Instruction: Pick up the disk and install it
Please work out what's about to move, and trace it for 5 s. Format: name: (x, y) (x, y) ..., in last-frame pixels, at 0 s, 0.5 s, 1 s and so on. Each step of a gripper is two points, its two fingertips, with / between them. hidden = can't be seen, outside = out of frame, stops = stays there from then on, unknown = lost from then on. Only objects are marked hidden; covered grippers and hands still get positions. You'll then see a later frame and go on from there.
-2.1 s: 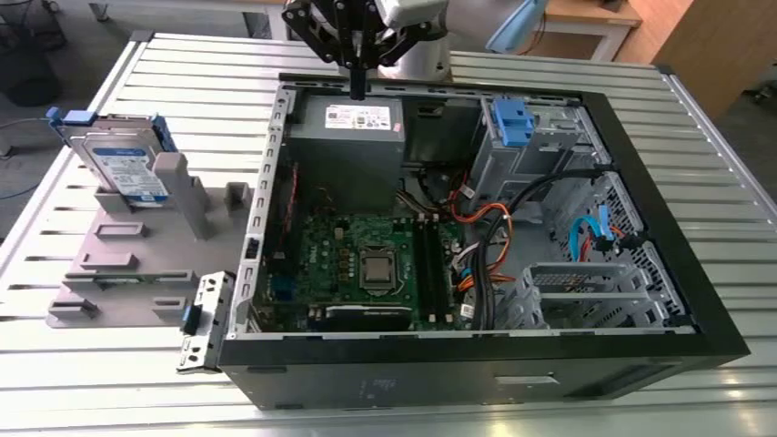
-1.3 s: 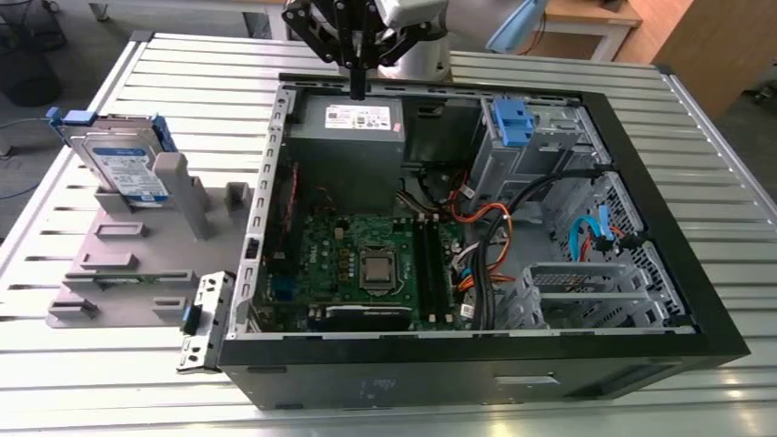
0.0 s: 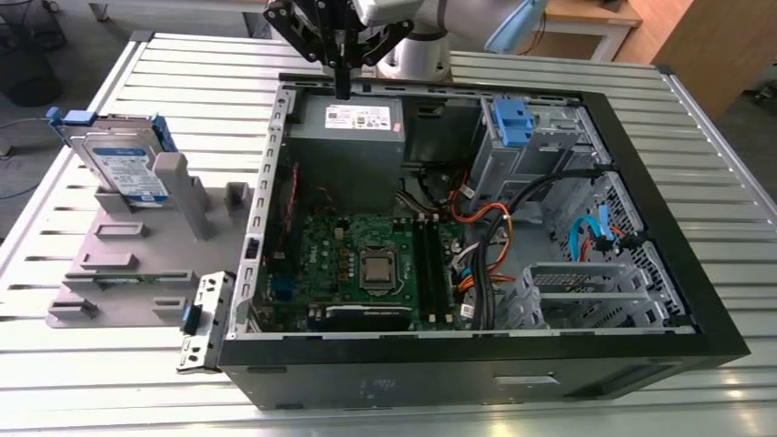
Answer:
gripper: (346, 96)/(346, 96) (339, 96)/(338, 96) (333, 96)/(333, 96) (327, 96)/(327, 96) (318, 96)/(317, 96) (307, 96)/(306, 96) (297, 96)/(296, 96) (289, 96)/(288, 96) (283, 96)/(283, 96) (277, 96)/(276, 96) (270, 97)/(269, 97)

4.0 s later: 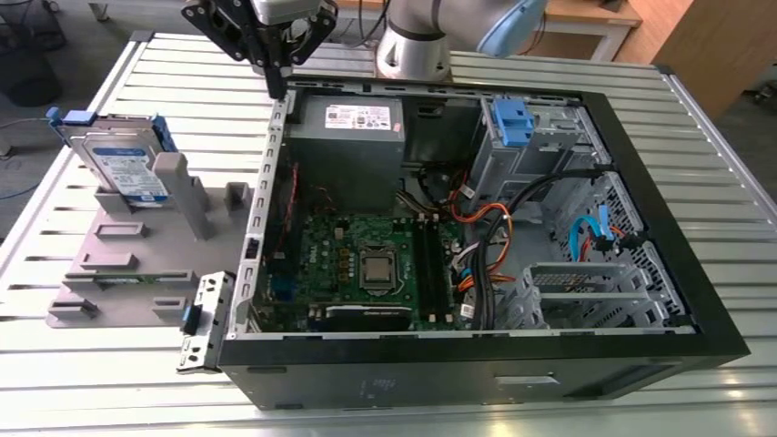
gripper: (283, 96)/(283, 96) (277, 96)/(276, 96) (270, 97)/(269, 97) (261, 97)/(260, 97) (251, 97)/(251, 97) (240, 97)/(240, 97) (229, 97)/(229, 97) (219, 97)/(218, 97) (208, 97)/(207, 97) (198, 97)/(198, 97) (189, 97)/(188, 97)

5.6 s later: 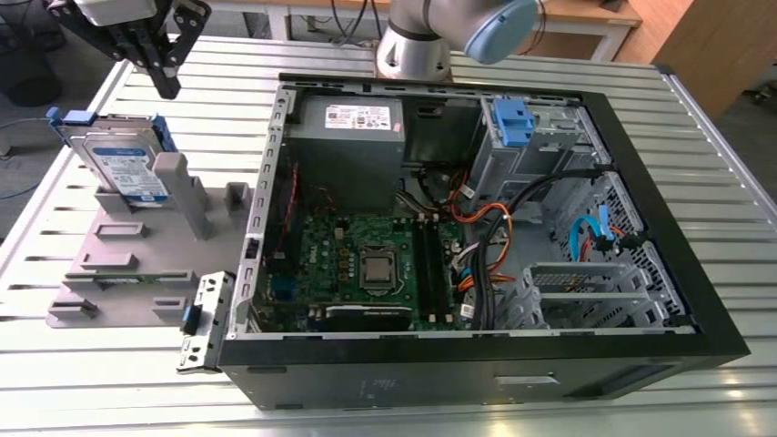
gripper: (176, 97)/(175, 96) (169, 96)/(168, 96) (169, 97)/(168, 97) (162, 97)/(162, 97) (162, 97)/(161, 97) (158, 98)/(157, 98) (151, 101)/(150, 101) (141, 104)/(140, 104) (131, 106)/(130, 106) (124, 105)/(123, 105) (115, 107)/(115, 107)

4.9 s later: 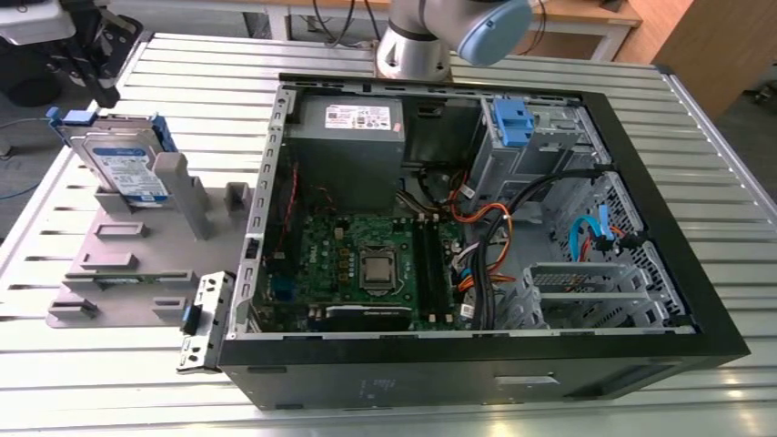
gripper: (117, 106)/(116, 106) (110, 109)/(110, 109) (109, 113)/(108, 113) stops

